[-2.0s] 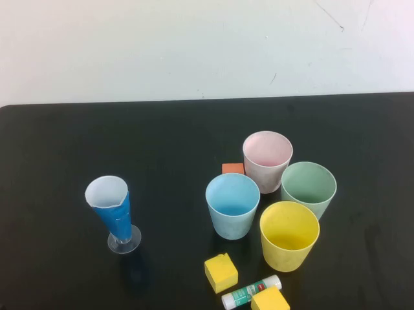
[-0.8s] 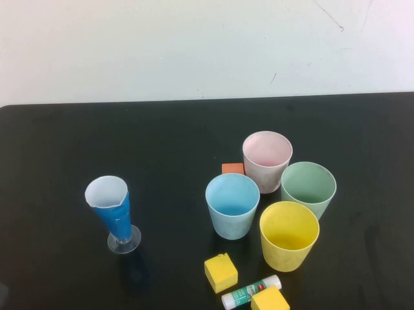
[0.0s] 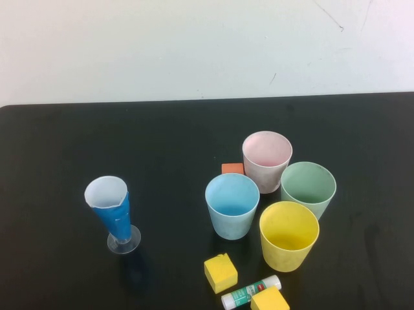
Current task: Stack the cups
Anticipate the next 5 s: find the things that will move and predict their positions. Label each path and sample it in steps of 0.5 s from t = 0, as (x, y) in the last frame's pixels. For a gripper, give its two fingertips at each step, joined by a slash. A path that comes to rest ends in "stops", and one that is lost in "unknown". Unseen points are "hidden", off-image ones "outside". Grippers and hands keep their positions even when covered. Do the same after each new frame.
light blue cup: (232, 205) (232, 205) (232, 205) (232, 205) (232, 205) (228, 198) (250, 157) (279, 191) (285, 223) (288, 230) (288, 230)
robot's left gripper: outside (5, 267)/(5, 267) (66, 184)/(66, 184) (172, 182)/(181, 189) (205, 178)/(230, 191) (220, 203)/(221, 204) (227, 140)/(228, 141) (274, 188)/(275, 189) (273, 201)/(276, 204) (267, 174)/(273, 180) (214, 132)/(214, 132)

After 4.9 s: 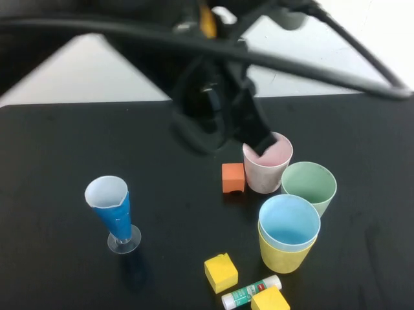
green cup: (307, 192) (307, 192) (307, 192) (307, 192) (308, 191) (302, 168) (295, 139) (289, 110) (277, 135) (276, 125) (318, 99)
pink cup: (267, 161) (267, 161) (267, 161) (267, 161) (267, 161) (267, 161) (268, 160) (269, 159) (269, 159) (274, 134) (311, 111)
robot's left gripper: (238, 120)/(238, 120) (105, 199)/(105, 200) (38, 257)/(38, 258) (32, 249)/(32, 249) (32, 248)/(32, 249) (32, 248)/(33, 248) (32, 247)/(33, 247) (33, 247)/(33, 247) (31, 244)/(31, 244) (30, 243)/(31, 243) (34, 247)/(34, 247)
robot's right gripper: outside outside outside (346, 145)/(346, 144) (308, 171)/(324, 151) (313, 173)/(314, 172) (342, 107)/(343, 105) (293, 104)/(294, 103) (271, 141)/(284, 130) (273, 134)/(275, 133) (324, 74)/(326, 72)

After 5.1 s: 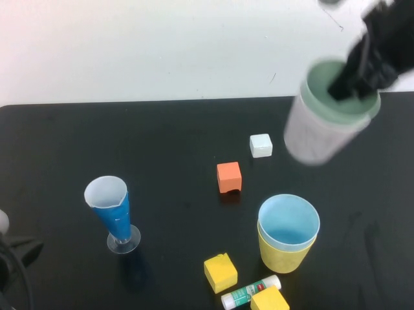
green cup: (334, 105) (316, 168) (290, 217) stops
pink cup: (326, 119) (309, 180) (289, 224) stops
robot's left gripper: (34, 247)/(34, 247) (38, 252)/(38, 252) (40, 254)/(41, 255) (48, 277)/(48, 277) (56, 298)/(56, 298) stops
robot's right gripper: (333, 98)/(335, 96) (312, 157)/(313, 155) (297, 181)/(302, 172) (336, 175)/(336, 173) outside outside outside outside outside outside outside

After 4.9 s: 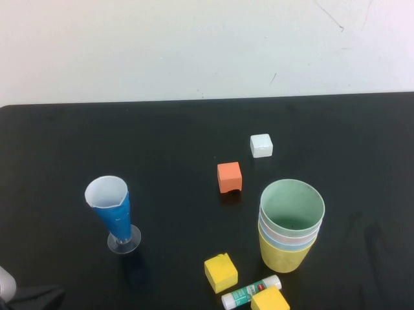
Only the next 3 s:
robot's left gripper: (56, 298)/(57, 299) (56, 298)/(56, 299) outside outside outside stops

